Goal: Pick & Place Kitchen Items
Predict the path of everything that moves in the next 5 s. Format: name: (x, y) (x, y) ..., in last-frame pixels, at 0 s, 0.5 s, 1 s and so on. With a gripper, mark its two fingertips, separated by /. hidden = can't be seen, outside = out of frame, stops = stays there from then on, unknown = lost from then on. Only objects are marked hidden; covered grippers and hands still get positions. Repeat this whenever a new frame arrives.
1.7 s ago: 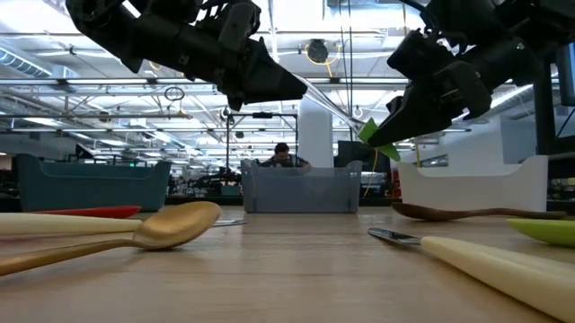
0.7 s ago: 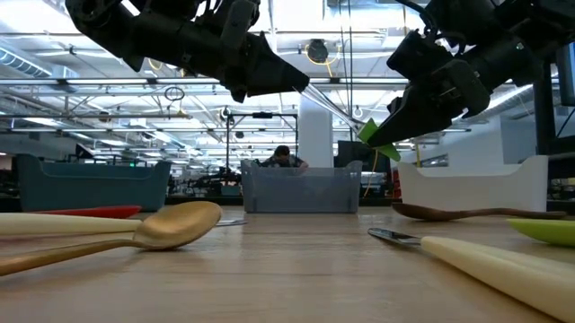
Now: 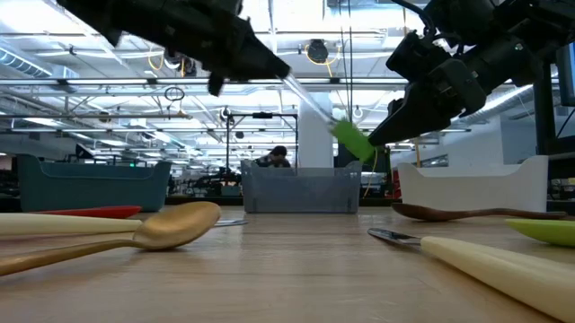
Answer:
green spatula with clear handle: (332, 121) (236, 102) (173, 111) (135, 123) (114, 146) (103, 160) hidden hidden hidden hidden hidden
robot's left gripper: (288, 70)/(289, 70) (202, 47)/(202, 46) (146, 64)/(146, 64) (116, 75)/(117, 74) (100, 123)/(101, 122) (98, 129)/(104, 126) (90, 139)/(98, 136) (151, 93)/(156, 87) (180, 61)/(184, 54) (186, 79)/(190, 73) (189, 92)/(193, 86)
robot's right gripper: (370, 141)/(365, 143) (371, 141)/(365, 143) (375, 147)/(369, 149) (371, 141)/(367, 145) (371, 140)/(367, 145) (371, 140)/(367, 145) (367, 134)/(363, 138) (395, 82)/(378, 97) outside outside outside

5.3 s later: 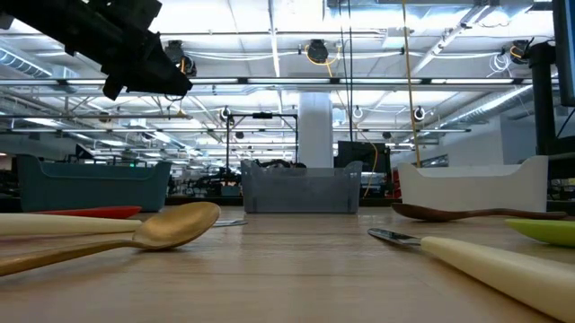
green spatula with clear handle: hidden hidden (519, 190) (376, 90) (358, 83) (354, 81) (351, 79) (350, 78) (347, 75) (341, 66) (335, 88)
robot's left gripper: (189, 91)/(193, 86) (186, 95)/(191, 90) (202, 76)/(205, 69) (255, 53)/(256, 45) (320, 42)/(323, 33) (346, 52)/(348, 44) (346, 37)/(349, 29) (344, 27)/(347, 19) (341, 29)/(344, 21) (341, 30)/(344, 23) (343, 34)/(343, 33)
robot's right gripper: outside outside (539, 206)/(537, 207) (376, 113)/(376, 115) (357, 106)/(357, 107) (354, 105)/(354, 106) (347, 101)/(347, 103) (345, 104)/(345, 105) (342, 101)/(342, 103) (333, 88)/(334, 90) (335, 93)/(336, 96)

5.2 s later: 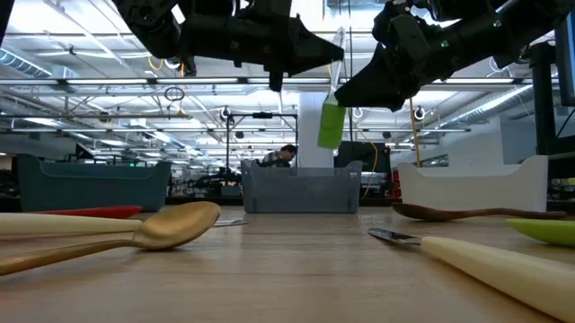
green spatula with clear handle: (333, 96) (234, 113) hidden hidden hidden hidden hidden hidden hidden hidden hidden
robot's left gripper: (342, 53)/(342, 52) (264, 80)/(264, 80) (173, 119)/(173, 119) (142, 165)/(143, 165) (138, 181)/(141, 183) (156, 176)/(164, 178) (180, 143)/(188, 139) (192, 129)/(198, 123) stops
robot's right gripper: (337, 96)/(338, 102) (346, 114)/(348, 120) (344, 109)/(345, 116) (343, 106)/(344, 113) (343, 106)/(344, 114) (343, 106)/(345, 114) (374, 142)/(370, 143) (445, 204)/(436, 201) (461, 211)/(450, 207) (481, 218)/(471, 213) (476, 216)/(474, 216)

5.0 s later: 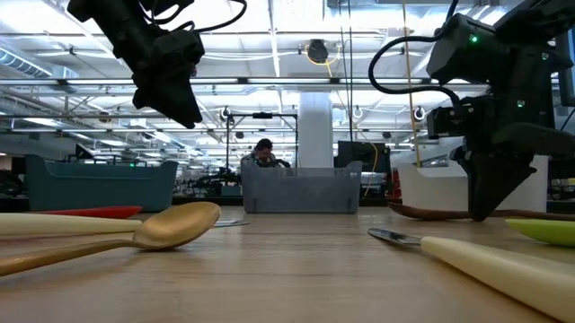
dark wooden spoon: (479, 214) (478, 170) (479, 130) (473, 146) (475, 162) (476, 176) stops
robot's left gripper: (195, 128)/(201, 122) (195, 128)/(201, 122) (199, 125)/(204, 120) (199, 125)/(204, 120) (199, 125)/(204, 120) (199, 125)/(204, 119) (215, 103)/(219, 94) (221, 61)/(222, 39) (197, 100)/(205, 86) (100, 180)/(114, 182) (70, 226)/(85, 229)
robot's right gripper: (476, 216)/(474, 216) (462, 164)/(460, 164) (477, 131)/(476, 131) (481, 157)/(479, 156) (472, 178)/(469, 177) (468, 177)/(465, 175) (467, 176)/(460, 170) (422, 142)/(420, 138) (357, 87)/(353, 91) (370, 105)/(363, 108) (364, 97)/(358, 101)

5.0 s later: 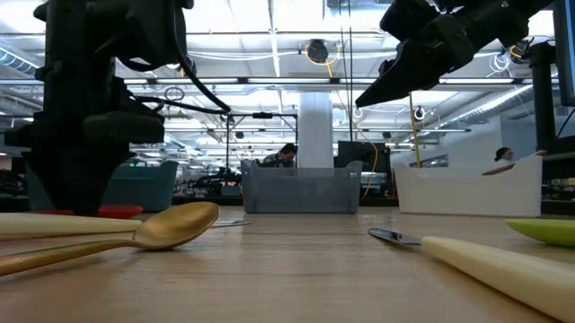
red silicone spoon: (66, 214) (134, 166) (237, 92) (301, 45) (302, 41) (309, 44) (314, 56) (316, 113) (324, 194) (326, 211) (325, 209)
cream-handled knife: (97, 224) (97, 224) (97, 224) (97, 224) (97, 224) (97, 224) (97, 224) (93, 224) (86, 224) stops
robot's left gripper: (70, 226)/(85, 229) (137, 192)/(139, 192) (289, 69)/(290, 68) (313, 29)/(315, 27) (313, 28)/(315, 26) (308, 34)/(310, 33) (311, 34)/(313, 32) (314, 40)/(314, 40) (312, 123)/(318, 121) (299, 210)/(309, 215) (305, 216)/(307, 216)
robot's right gripper: (364, 97)/(358, 101) (364, 98)/(358, 102) (350, 74)/(346, 83) (296, 40)/(300, 51) (295, 50)/(297, 52) (305, 64)/(306, 64) (344, 44)/(344, 46) (345, 47)/(345, 50) (352, 56)/(350, 66) (352, 56)/(350, 66) (361, 78)/(359, 88)

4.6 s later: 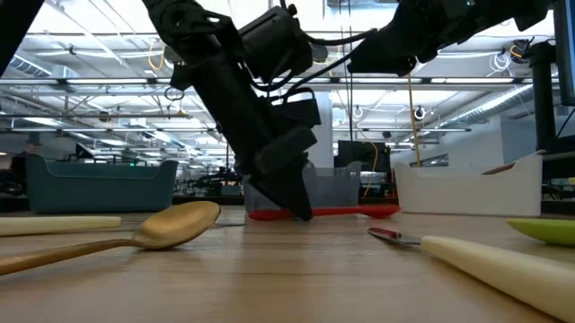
red silicone spoon: (326, 211) (324, 209) (330, 108) (344, 19) (350, 0) (352, 4) (349, 4) (349, 2) (350, 0) (354, 0) (364, 0)
robot's left gripper: (298, 218)/(307, 222) (306, 211)/(308, 211) (314, 115)/(317, 114) (333, 19)/(336, 16) outside outside (353, 7)/(355, 4) outside outside outside (356, 2)/outside
robot's right gripper: (352, 56)/(350, 66) (361, 78)/(359, 88) (379, 53)/(374, 65) (386, 38)/(383, 48) outside/(356, 3) outside outside outside outside outside outside

